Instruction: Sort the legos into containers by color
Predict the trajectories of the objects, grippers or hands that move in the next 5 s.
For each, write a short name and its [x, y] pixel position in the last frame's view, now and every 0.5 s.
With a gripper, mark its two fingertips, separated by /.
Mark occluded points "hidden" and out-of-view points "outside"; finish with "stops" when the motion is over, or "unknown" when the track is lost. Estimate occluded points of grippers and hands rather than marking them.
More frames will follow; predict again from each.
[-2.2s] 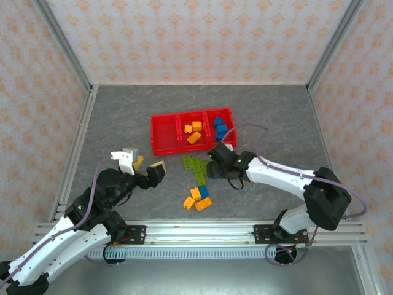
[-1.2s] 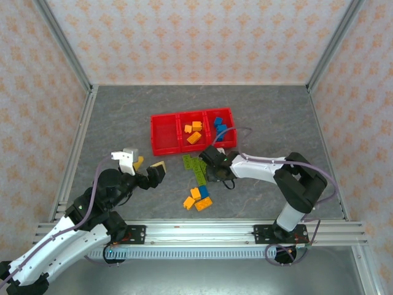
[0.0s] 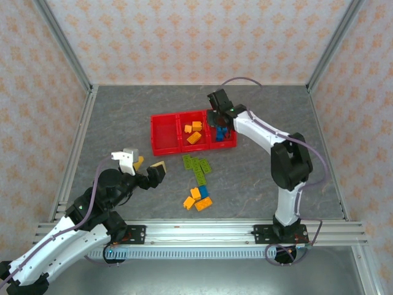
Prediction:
robot's left gripper: [143, 158]/[163, 162] [143, 157]/[163, 162] [153, 161]/[173, 167] [177, 188]/[195, 199] [180, 197]/[194, 207] [179, 200]/[191, 206] [180, 200]/[188, 204] [187, 186]/[192, 189] [186, 136]/[192, 136] [191, 129]/[197, 129] [175, 128]/[195, 129]
robot's right gripper: [212, 119]/[217, 119] [207, 116]/[221, 116] [218, 126]/[239, 127] [234, 141]/[256, 142] [236, 142]/[258, 143] [237, 145]/[260, 145] [238, 146]/[260, 147] [240, 143]/[263, 145] [251, 139]/[274, 143] stops

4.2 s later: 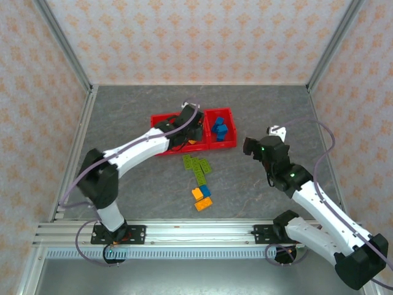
robot's left gripper: [192, 128]/[197, 128] [187, 126]/[196, 128] [175, 135]/[197, 137] [186, 174]/[206, 183] [189, 200]/[206, 208] [193, 204]/[208, 211] [194, 204]/[207, 211] [196, 203]/[207, 210] [198, 202]/[208, 209] [210, 199]/[215, 202] [204, 169]/[210, 171]

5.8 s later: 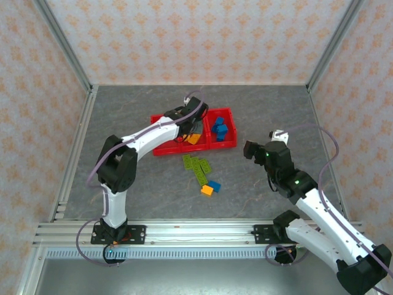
robot's left gripper: [189, 124]/[195, 124] [180, 123]/[197, 124] [165, 126]/[188, 128] [148, 148]/[170, 149] [133, 154]/[154, 155] [131, 156]/[152, 156] [131, 157]/[152, 156] [131, 156]/[152, 155] [131, 157]/[152, 156] [132, 157]/[153, 157] [135, 158]/[155, 157]
robot's right gripper: [251, 143]/[274, 147] [242, 149]/[264, 153] [225, 158]/[245, 161] [203, 183]/[223, 175] [201, 191]/[217, 180] [201, 192]/[214, 182] [199, 198]/[209, 190] [198, 201]/[208, 193] [197, 193]/[203, 188] [194, 147]/[200, 144] [189, 123]/[194, 121]

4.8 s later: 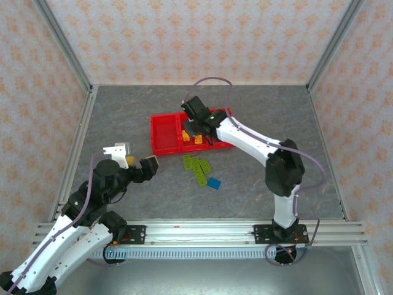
blue lego brick: [214, 183] [214, 183] [214, 183] hidden hidden hidden hidden [227, 116] hidden [212, 119] [212, 119]
robot's right gripper: [190, 126]/[195, 124] [185, 124]/[197, 118] [198, 150]/[215, 140] [212, 186]/[222, 166] [213, 190]/[221, 172] [213, 188]/[215, 183] [210, 177]/[212, 173] [224, 124]/[228, 122] [216, 116]/[219, 114] [210, 117]/[220, 113] [218, 109]/[240, 104]

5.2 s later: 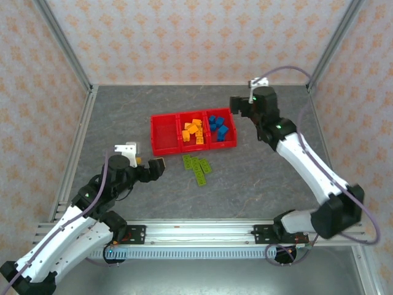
robot's left gripper: [141, 159]/[162, 159] [147, 163]/[168, 163] [170, 179]/[187, 179] [189, 175]/[207, 177] [192, 174]/[209, 176] [192, 175]/[204, 177] [186, 179]/[192, 180] [179, 155]/[186, 156] [157, 133]/[163, 133] [160, 130]/[165, 130] [155, 126]/[173, 125]
robot's right gripper: [235, 98]/[260, 97] [240, 131]/[262, 131] [238, 155]/[255, 155] [234, 158]/[252, 158] [232, 159]/[249, 158] [231, 160]/[248, 159] [230, 160]/[247, 159] stops

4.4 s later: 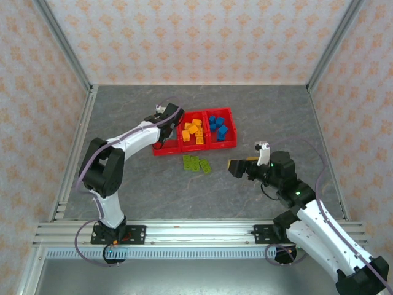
robot's left gripper: [159, 131]/[165, 131] [157, 127]/[172, 126] [152, 128]/[174, 126] [173, 156]/[193, 154] [196, 171]/[214, 169] [205, 174]/[224, 173] [202, 167]/[220, 165] [202, 163]/[214, 162] [206, 164]/[212, 164] [205, 151]/[211, 151] [170, 128]/[177, 127]

